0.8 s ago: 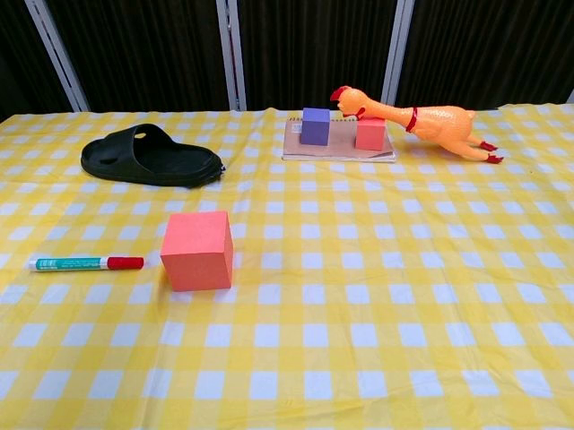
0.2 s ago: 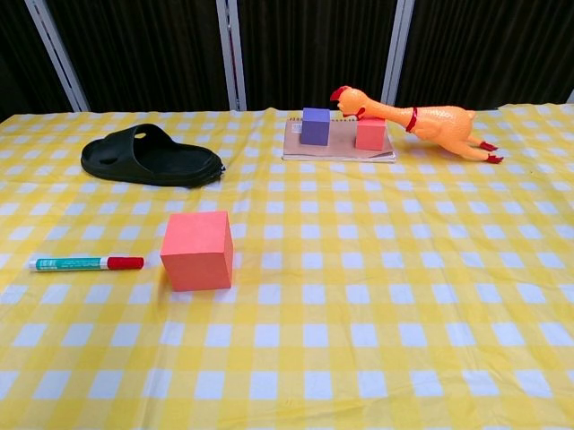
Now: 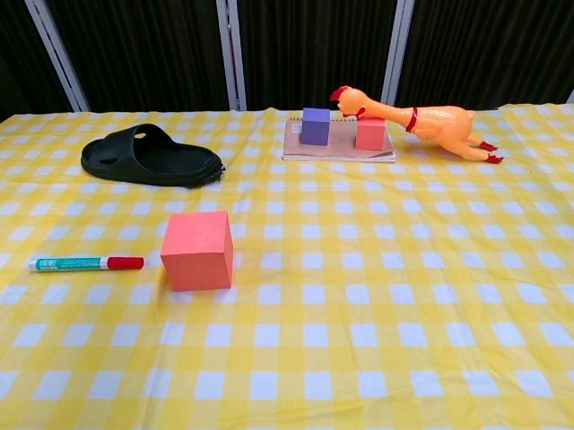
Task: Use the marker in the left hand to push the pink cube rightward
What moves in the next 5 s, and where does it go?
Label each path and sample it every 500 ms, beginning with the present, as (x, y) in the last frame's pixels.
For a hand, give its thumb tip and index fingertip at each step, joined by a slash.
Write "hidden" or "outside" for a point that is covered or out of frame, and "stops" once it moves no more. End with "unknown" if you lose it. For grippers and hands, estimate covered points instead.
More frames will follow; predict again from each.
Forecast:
green marker with red cap: (86, 264) (86, 264) (87, 263) (86, 262) (93, 256) (127, 254) (166, 254) (193, 253) (245, 257) (282, 262) (287, 264)
large pink cube: (198, 251) (198, 251) (198, 251) (198, 251) (198, 251) (209, 251) (250, 255) (279, 258) (331, 266) (375, 274) (392, 279)
left robot hand: outside (67, 266)/(74, 245) (73, 267)/(78, 249) (77, 268)/(80, 254) (81, 262)/(85, 248) (114, 260)/(118, 247) (153, 260)/(156, 247) (178, 258)/(181, 245) (231, 263)/(233, 250) (268, 267)/(270, 254) (273, 269)/(275, 256)

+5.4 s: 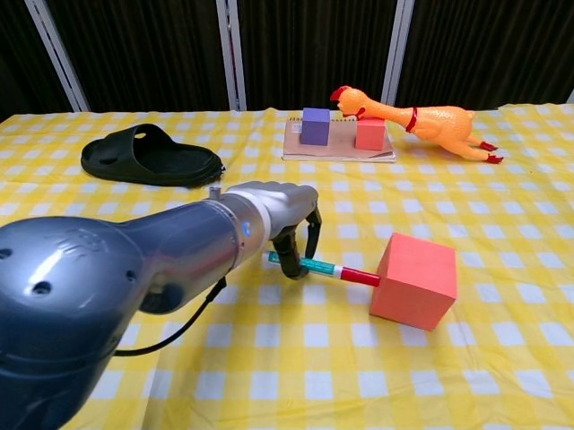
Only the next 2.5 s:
green marker with red cap: (322, 268) (373, 289) (370, 275) (254, 230) (127, 235) (113, 268)
large pink cube: (413, 280) (466, 294) (474, 292) stops
left robot hand: (305, 271)/(308, 258) (351, 292)/(354, 278) (348, 279)/(352, 264) (239, 235)/(243, 221) (107, 235)/(116, 216) (64, 253)/(91, 211)

